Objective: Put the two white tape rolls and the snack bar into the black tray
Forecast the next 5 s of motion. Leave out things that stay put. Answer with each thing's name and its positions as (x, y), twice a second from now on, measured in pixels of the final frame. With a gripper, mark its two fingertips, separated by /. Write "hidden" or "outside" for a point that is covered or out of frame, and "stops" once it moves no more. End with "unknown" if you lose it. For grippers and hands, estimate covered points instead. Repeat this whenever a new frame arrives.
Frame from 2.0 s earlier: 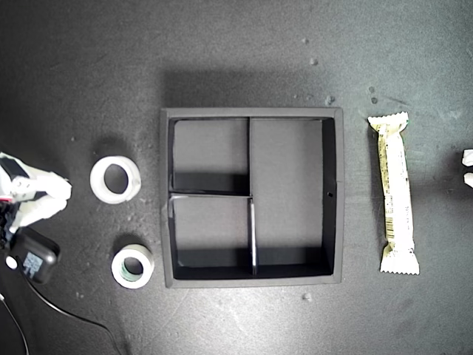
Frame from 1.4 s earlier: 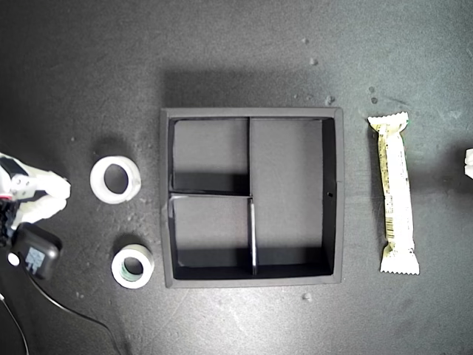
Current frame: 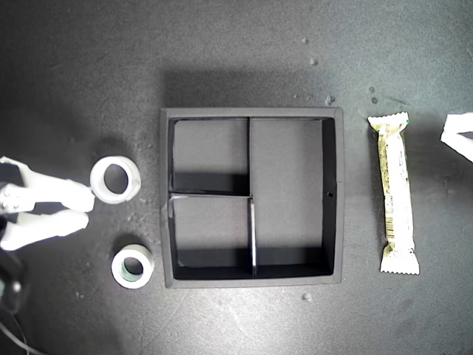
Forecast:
white tape roll: (115, 180) (115, 180) (114, 178) (110, 168) (109, 165) (108, 166) (115, 165) (145, 162) (178, 154) (192, 147) (202, 141)
yellow-green snack bar: (395, 194) (395, 194) (395, 194) (395, 194) (395, 194) (395, 194) (395, 194) (395, 194) (399, 196) (386, 210) (341, 238)
robot's left gripper: (88, 215)/(90, 210) (103, 207)/(110, 195) (104, 198)/(111, 185) (104, 183)/(105, 181) (107, 183)/(108, 181) (103, 183)/(104, 181) (109, 186)/(110, 184) (138, 178)/(139, 176) (170, 173)/(171, 172) (177, 169)/(179, 167) (185, 163)/(186, 161)
robot's right gripper: (444, 135)/(444, 135) (457, 175)/(459, 159) (455, 201)/(458, 170) (456, 216)/(456, 184) (423, 233)/(406, 204) (428, 191)/(426, 165) (433, 208)/(415, 180) (422, 214)/(397, 199) (400, 217)/(375, 206) (405, 217)/(401, 215) (369, 274)/(365, 274)

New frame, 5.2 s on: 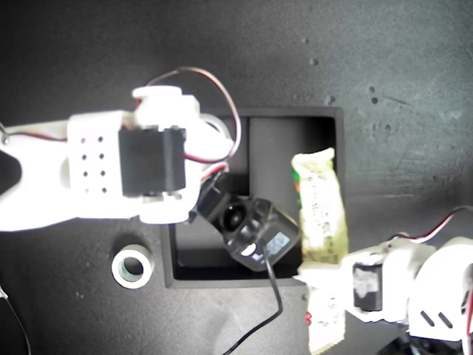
white tape roll: (133, 266) (133, 266) (133, 266) (133, 266) (133, 266) (133, 266) (132, 265) (125, 261) (132, 262) (201, 254) (212, 262)
yellow-green snack bar: (323, 250) (297, 248) (306, 229) (275, 205) stops
robot's left gripper: (187, 163)/(188, 161) (189, 163)/(190, 161) (186, 168)/(194, 155) (180, 200)/(193, 179) (118, 267)/(129, 249) (123, 283)/(131, 267) (126, 293)/(133, 278) (123, 270)/(124, 265) (123, 276)/(124, 274) (191, 267)/(192, 265) (198, 283)/(209, 268)
robot's right gripper: (317, 274)/(313, 275) (292, 270)/(288, 270) (312, 257)/(296, 257) (344, 257)/(315, 258) (385, 179)/(367, 162) outside outside outside (470, 179)/(470, 179) (456, 188)/(456, 187) (454, 189)/(454, 189)

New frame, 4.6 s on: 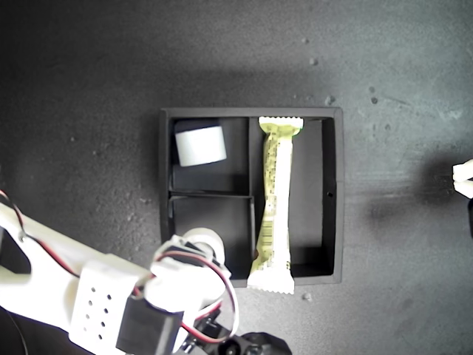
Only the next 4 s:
white tape roll: (202, 251) (214, 265) (208, 252) stops
robot's left gripper: (191, 267)/(192, 265) (196, 288)/(208, 270) (176, 289)/(195, 261) (53, 234)/(59, 215) (55, 210)/(56, 209) (56, 203)/(56, 203) (55, 198)/(55, 198) stops
robot's right gripper: (455, 188)/(455, 187) (454, 189)/(454, 189) (454, 189)/(454, 189) (460, 182)/(460, 181) (460, 175)/(460, 175) (465, 174)/(465, 173) (466, 162)/(466, 162) stops

